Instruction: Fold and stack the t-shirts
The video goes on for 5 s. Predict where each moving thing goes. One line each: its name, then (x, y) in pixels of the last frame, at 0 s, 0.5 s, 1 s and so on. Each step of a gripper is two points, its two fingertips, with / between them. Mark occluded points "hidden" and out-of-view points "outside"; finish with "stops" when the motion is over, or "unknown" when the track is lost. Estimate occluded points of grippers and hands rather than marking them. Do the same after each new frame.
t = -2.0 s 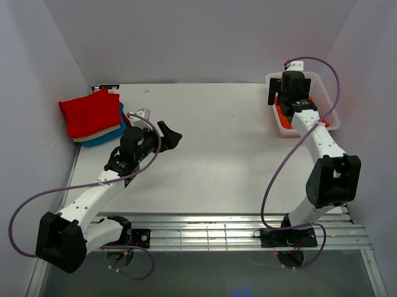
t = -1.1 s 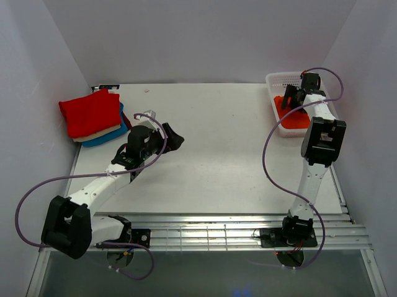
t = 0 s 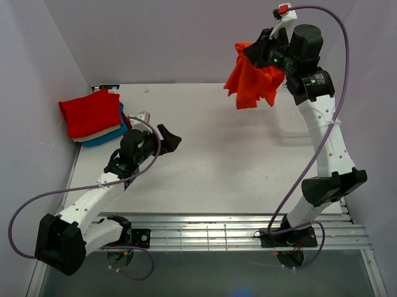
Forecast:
orange t-shirt: (254, 77) (212, 136) (212, 157) (212, 158) (212, 158) (212, 158) (211, 158) (209, 158) (207, 158) (206, 157) (215, 157)
robot's left gripper: (165, 141)/(180, 139) (155, 141)/(171, 138) (164, 169)/(179, 167) (159, 194)/(177, 192) (160, 189)/(177, 186) (164, 186)/(177, 183) (167, 183)/(167, 183) (159, 166)/(159, 166) (157, 167)/(157, 167) (155, 157)/(155, 157) (139, 129)/(139, 129)
robot's right gripper: (246, 49)/(246, 49) (238, 105)/(238, 105) (246, 152)/(256, 151) (252, 152)/(263, 151) (254, 162)/(264, 162) (254, 169)/(264, 168) (254, 170)/(264, 169) (253, 180)/(263, 180) (249, 182)/(255, 182) (253, 169)/(253, 169) (271, 132)/(271, 132)

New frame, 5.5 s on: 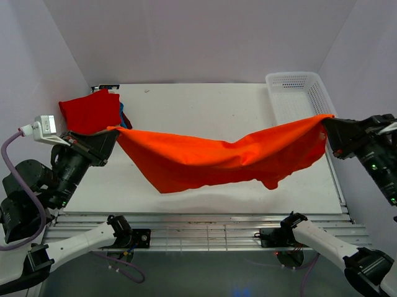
orange t-shirt: (223, 158) (223, 167) (216, 173) (209, 179) (209, 179) (209, 179) (209, 179) (209, 178) (209, 176) (210, 176) (208, 152)
robot's left gripper: (119, 129)/(119, 129) (148, 135)/(148, 135) (142, 150)/(142, 150) (148, 142)/(148, 142) (150, 142)/(150, 142) (149, 141)/(149, 141) (149, 142)/(149, 142) (148, 142)/(148, 142) (147, 141)/(147, 141) (146, 142)/(146, 142) (140, 105)/(140, 105)
robot's right gripper: (323, 115)/(323, 115) (268, 122)/(268, 122) (247, 128)/(250, 128) (246, 134)/(253, 134) (245, 161)/(247, 161) (246, 165)/(250, 165) (246, 167)/(251, 166) (249, 165)/(249, 165) (250, 155)/(251, 155) (249, 160)/(249, 160) (262, 94)/(262, 94)

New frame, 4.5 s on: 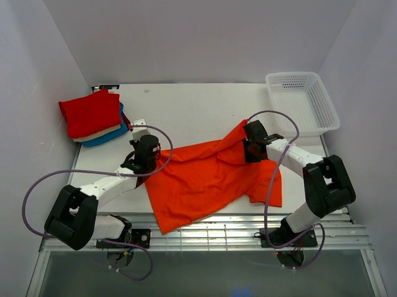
orange t-shirt: (210, 176) (208, 152) (236, 130) (236, 171) (216, 178) (207, 156) (203, 146) (208, 111) (227, 119) (220, 144) (204, 109)
robot's left gripper: (146, 142)/(146, 142) (140, 105)/(140, 105) (114, 103)/(114, 103) (133, 121)/(133, 121) (159, 132)/(159, 132) (151, 114)/(151, 114) (148, 110)/(148, 110) (132, 77)/(132, 77) (122, 91)/(122, 91) (135, 102)/(135, 102) (134, 83)/(134, 83)
robot's right gripper: (249, 160)/(249, 160) (262, 94)/(262, 94) (331, 72)/(331, 72) (323, 85)/(323, 85) (251, 99)/(251, 99) (245, 86)/(245, 86) (243, 89)/(243, 89) (266, 55)/(266, 55) (343, 54)/(343, 54) (285, 69)/(285, 69) (271, 43)/(271, 43)

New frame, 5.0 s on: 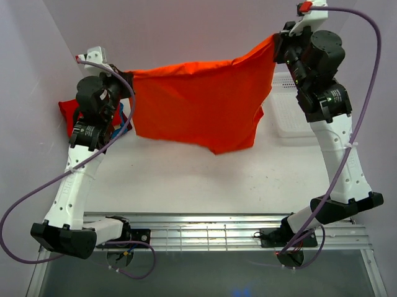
orange t-shirt: (203, 102) (216, 90) (218, 127) (207, 113) (214, 82) (213, 103) (210, 128) (211, 134) (211, 140) stops
robot's left gripper: (131, 73)/(131, 73) (126, 82)/(126, 82) (133, 86)/(133, 86) (155, 87)/(155, 87) (141, 49)/(141, 49) (153, 130)/(153, 130) (156, 155)/(156, 155) (149, 168)/(149, 168) (137, 168)/(150, 163) (156, 148)/(156, 148) (158, 160)/(158, 160)
robot's right gripper: (277, 34)/(277, 34) (298, 54)/(298, 54) (296, 57)/(296, 57) (249, 57)/(249, 57) (296, 12)/(296, 12) (261, 127)/(261, 127) (263, 149)/(263, 149) (261, 177)/(261, 177) (251, 174)/(267, 173) (242, 152)/(242, 152) (236, 165)/(236, 165)

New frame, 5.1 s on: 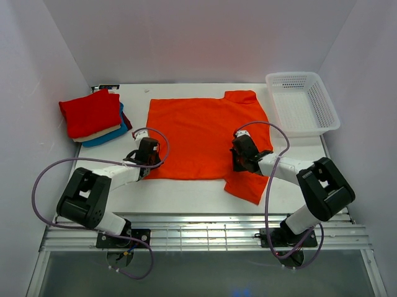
orange t-shirt: (211, 142) (209, 156) stops
robot's left gripper: (157, 161)/(157, 161) (152, 168)/(152, 168) (150, 119)/(159, 116) (148, 114)/(163, 110) (148, 104)/(163, 101) (146, 110)/(161, 107) (146, 109)/(158, 106) (149, 109)/(158, 107) (157, 109)/(158, 109) (156, 105)/(156, 105) (155, 102)/(155, 102)
robot's right gripper: (235, 166)/(235, 166) (235, 183)/(235, 183) (242, 124)/(247, 124) (245, 99)/(255, 100) (249, 100)/(259, 101) (249, 105)/(256, 106) (249, 105)/(254, 106) (249, 105)/(254, 106) (251, 106)/(252, 106) (248, 104)/(248, 104) (250, 92)/(250, 92)

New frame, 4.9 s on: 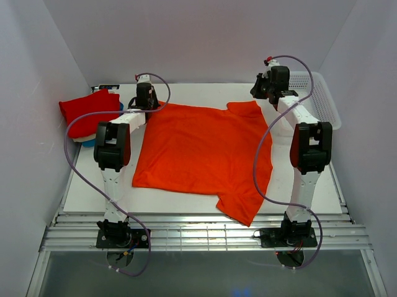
orange t-shirt: (207, 155) (207, 155) (207, 155) (207, 155) (207, 154) (207, 156) (206, 159) (206, 162) (205, 166) (205, 168) (205, 170)
robot's left gripper: (155, 101)/(155, 101) (156, 104)/(156, 104) (156, 104)/(156, 104) (156, 104)/(156, 104) (156, 104)/(156, 104) (155, 109)/(155, 109) (151, 108)/(151, 108) (149, 117)/(149, 117) (143, 116)/(143, 116) (143, 121)/(143, 121) (132, 136)/(143, 133)
robot's right gripper: (251, 92)/(251, 92) (246, 98)/(256, 100) (249, 104)/(257, 106) (254, 106)/(254, 106) (255, 102)/(255, 102) (253, 111)/(253, 111) (250, 118)/(250, 118) (252, 129)/(252, 129) (255, 133)/(255, 133) (253, 147)/(253, 147) (256, 153)/(256, 153)

